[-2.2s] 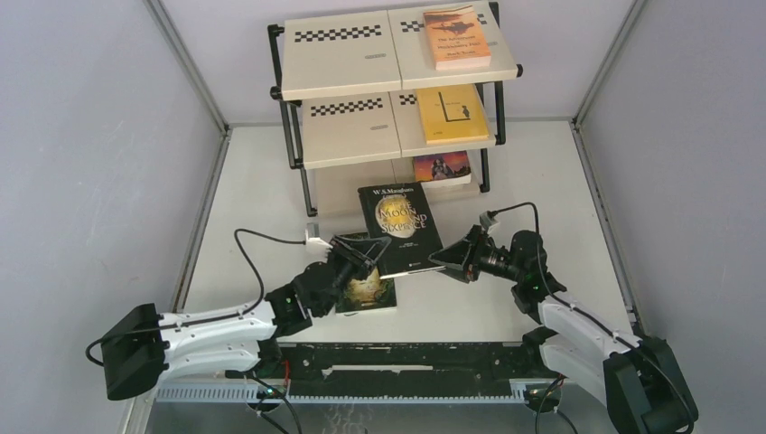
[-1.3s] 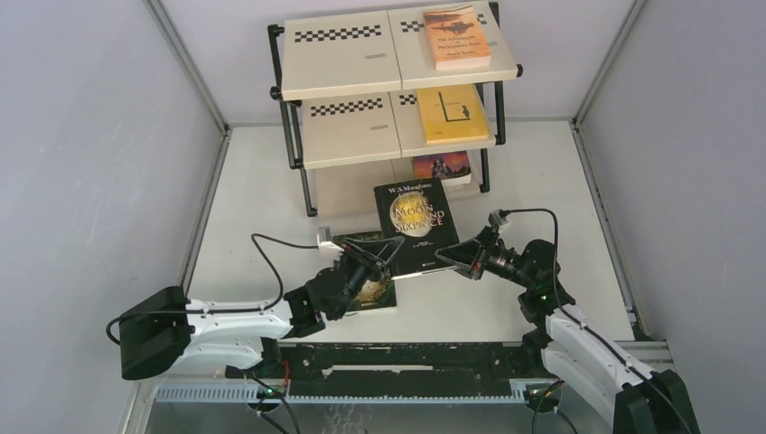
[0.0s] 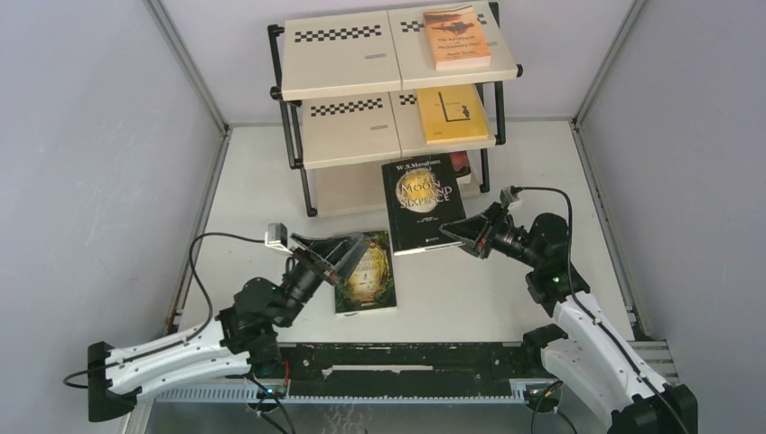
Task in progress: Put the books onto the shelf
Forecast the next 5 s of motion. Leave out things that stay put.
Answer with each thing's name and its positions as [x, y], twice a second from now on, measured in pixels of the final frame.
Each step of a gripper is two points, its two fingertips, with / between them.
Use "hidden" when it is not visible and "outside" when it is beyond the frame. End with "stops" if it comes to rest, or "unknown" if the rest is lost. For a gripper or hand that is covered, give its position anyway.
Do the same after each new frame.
black book with moon cover: [425, 203] [434, 162] [442, 120] [450, 103] stops
robot's left gripper: [368, 243]/[364, 233] [363, 255]/[368, 248] [353, 236]/[363, 230] [357, 225]/[369, 217] [363, 220]/[374, 211] [365, 216]/[374, 207] [363, 214]/[371, 206] [364, 215]/[372, 207] [364, 215]/[372, 208] stops
robot's right gripper: [441, 228]/[441, 230] [439, 186]/[439, 188] [455, 145]/[455, 148] [465, 127]/[465, 131] [469, 125]/[469, 129] [470, 121]/[469, 134] [471, 127]/[471, 141] [474, 130]/[475, 144] [477, 136]/[480, 151] [474, 148]/[477, 160] [455, 161]/[455, 161]

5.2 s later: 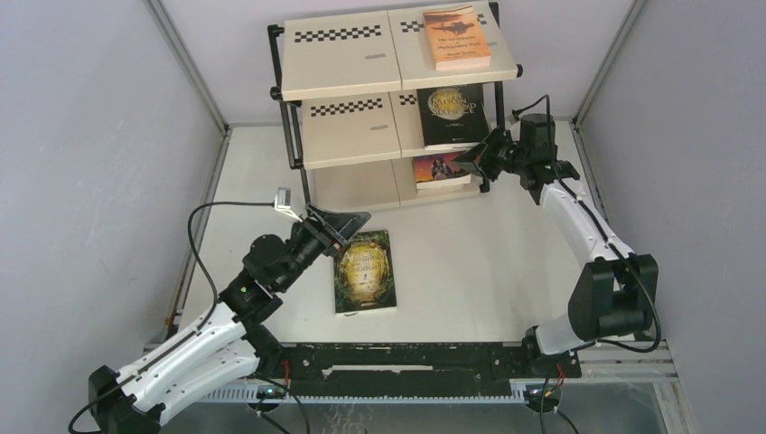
robot's left gripper: [360, 220]/[368, 212] [361, 222]/[370, 214] [362, 222]/[371, 214] [363, 222]/[373, 213] [364, 221]/[374, 212] [365, 222]/[374, 213] [360, 230]/[372, 219] [343, 269]/[358, 254] [330, 287]/[347, 269] [325, 291]/[343, 273] [334, 281]/[350, 264]
robot's right gripper: [454, 161]/[454, 161] [453, 150]/[453, 150] [455, 149]/[455, 149] [460, 147]/[460, 147] [460, 142]/[460, 142] [459, 141]/[459, 141] [461, 147]/[462, 149] [420, 223]/[431, 227] [401, 255]/[414, 258] [392, 260]/[405, 263] [380, 264]/[393, 267]

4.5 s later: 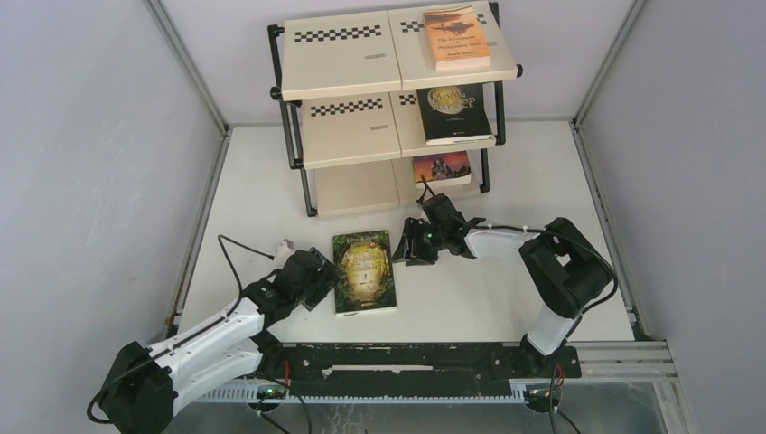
robot's left gripper: [325, 291]/[343, 272] [334, 281]/[350, 264] [333, 277]/[350, 261] [331, 277]/[348, 263] [330, 278]/[347, 264] [330, 278]/[346, 264] [330, 277]/[346, 263] [340, 278]/[355, 263] [344, 280]/[358, 266] stops
robot's right gripper: [392, 260]/[405, 263] [380, 265]/[392, 267] [379, 263]/[389, 267] [381, 266]/[386, 268] [381, 273]/[385, 276] [380, 275]/[385, 277] [378, 273]/[382, 276] [362, 262]/[366, 264] [365, 273]/[370, 275] [373, 283]/[376, 284] [377, 280]/[377, 280]

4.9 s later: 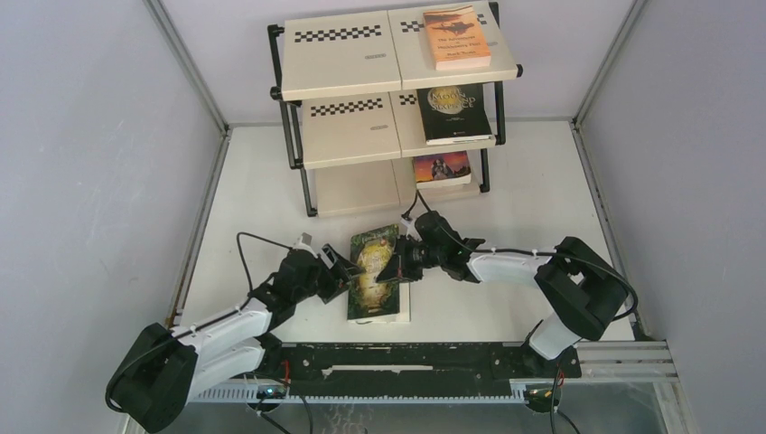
green and gold book: [377, 273] [373, 271] [378, 270] [377, 272] [378, 275] [377, 278] [372, 265] [369, 259] [369, 255] stops
robot's left gripper: [348, 285]/[363, 270] [357, 275]/[369, 262] [363, 273]/[366, 268] [363, 272]/[364, 270] [361, 275]/[362, 274] [363, 276]/[363, 275] [355, 263]/[355, 262] [348, 252]/[348, 251] [352, 255]/[352, 253] stops
robot's right gripper: [377, 280]/[377, 280] [375, 274]/[375, 274] [378, 273]/[380, 274] [379, 272]/[385, 276] [393, 263]/[400, 267] [402, 263]/[410, 267] [419, 259]/[429, 264] [432, 265]/[439, 272] [421, 267]/[427, 274] [418, 266]/[423, 273] [411, 269]/[417, 276]

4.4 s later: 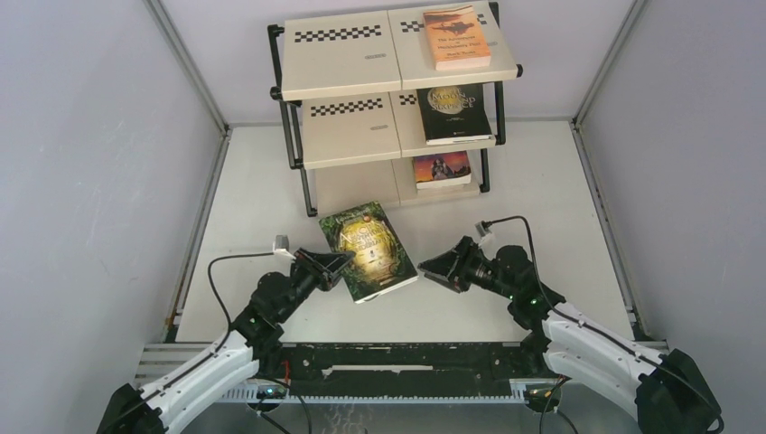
green and gold book: [369, 252] [372, 251] [375, 251] [377, 249] [377, 246] [383, 236] [392, 224] [400, 209] [414, 180] [433, 148] [446, 122]
robot's left gripper: [353, 253]/[353, 252] [356, 253]/[356, 251] [360, 253]/[360, 252] [364, 252]/[364, 250] [365, 249]/[365, 245] [369, 254]/[363, 244] [369, 253]/[363, 243] [369, 255]/[364, 245] stops
robot's right gripper: [419, 266]/[424, 273] [412, 269]/[418, 276] [403, 267]/[409, 274] [401, 269]/[402, 272] [402, 264]/[402, 265] [410, 264]/[411, 265] [419, 250]/[419, 251] [425, 232]/[425, 233] [439, 201]/[439, 202] [454, 170]/[454, 171] [469, 140]/[469, 142]

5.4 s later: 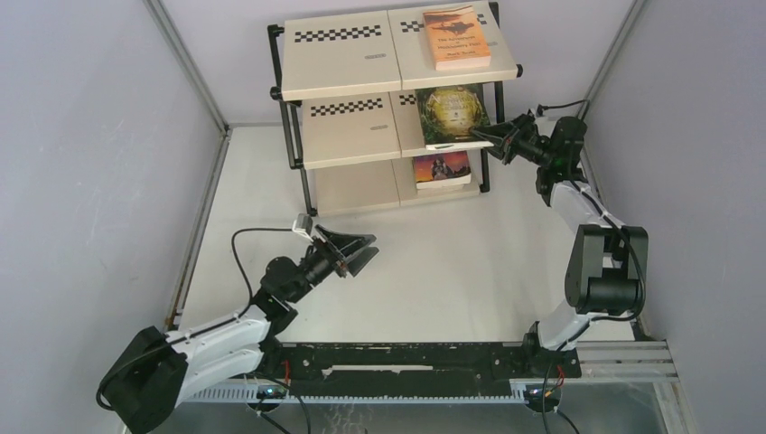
robot's right gripper: [473, 130]/[473, 132] [474, 122]/[474, 124] [472, 119]/[472, 121] [471, 115]/[471, 126] [474, 114]/[475, 127] [478, 116]/[481, 129] [481, 121]/[485, 133] [491, 122]/[495, 135] [501, 128]/[508, 137] [480, 150]/[480, 150] [465, 151]/[465, 151]

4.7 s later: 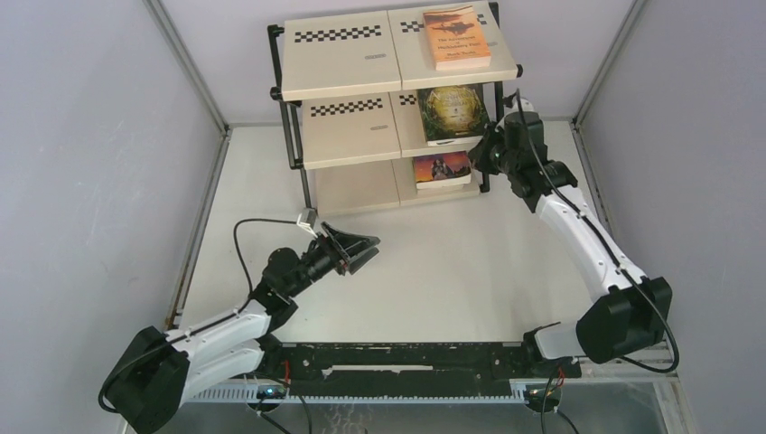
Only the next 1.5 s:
robot's right gripper: [470, 155]/[470, 155] [464, 140]/[464, 140] [460, 135]/[460, 135] [461, 134]/[461, 134]

